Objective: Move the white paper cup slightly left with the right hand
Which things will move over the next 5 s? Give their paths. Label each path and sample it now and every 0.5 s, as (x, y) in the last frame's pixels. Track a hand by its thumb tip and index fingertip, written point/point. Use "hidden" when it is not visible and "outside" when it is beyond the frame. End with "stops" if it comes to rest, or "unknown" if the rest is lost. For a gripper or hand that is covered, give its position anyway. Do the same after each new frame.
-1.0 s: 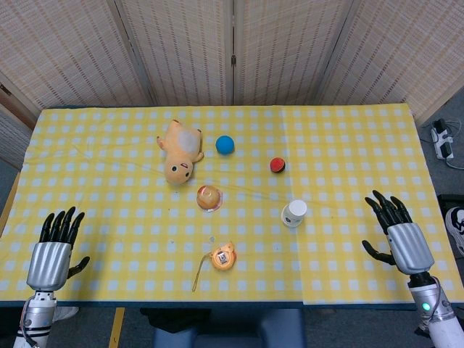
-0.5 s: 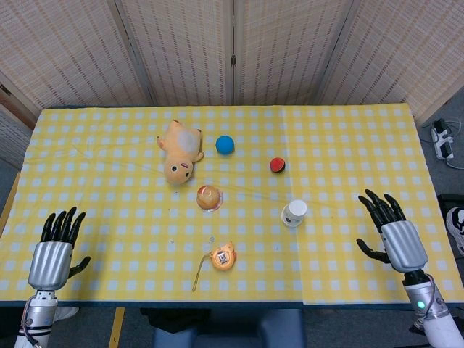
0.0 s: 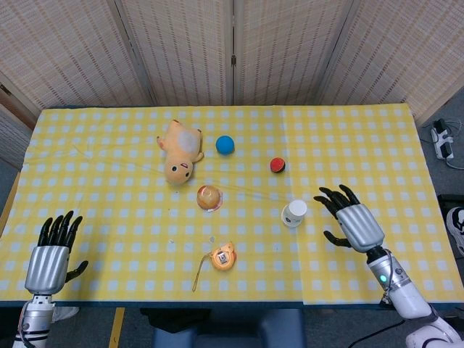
white paper cup: (294, 213) (294, 213) (294, 213) (294, 213) (293, 212) (295, 207) (289, 204) (274, 211) (270, 214) stops
left robot hand: (87, 262)/(81, 217) (83, 265)/(76, 220) stops
right robot hand: (325, 232)/(314, 198) (305, 226)/(293, 197) (303, 217)/(292, 194) (301, 216)/(291, 196) (300, 215)/(291, 196) (304, 212)/(293, 193) (299, 211)/(287, 190) (282, 215)/(269, 197) (278, 217)/(265, 197) (281, 217)/(265, 191) (318, 216)/(308, 182)

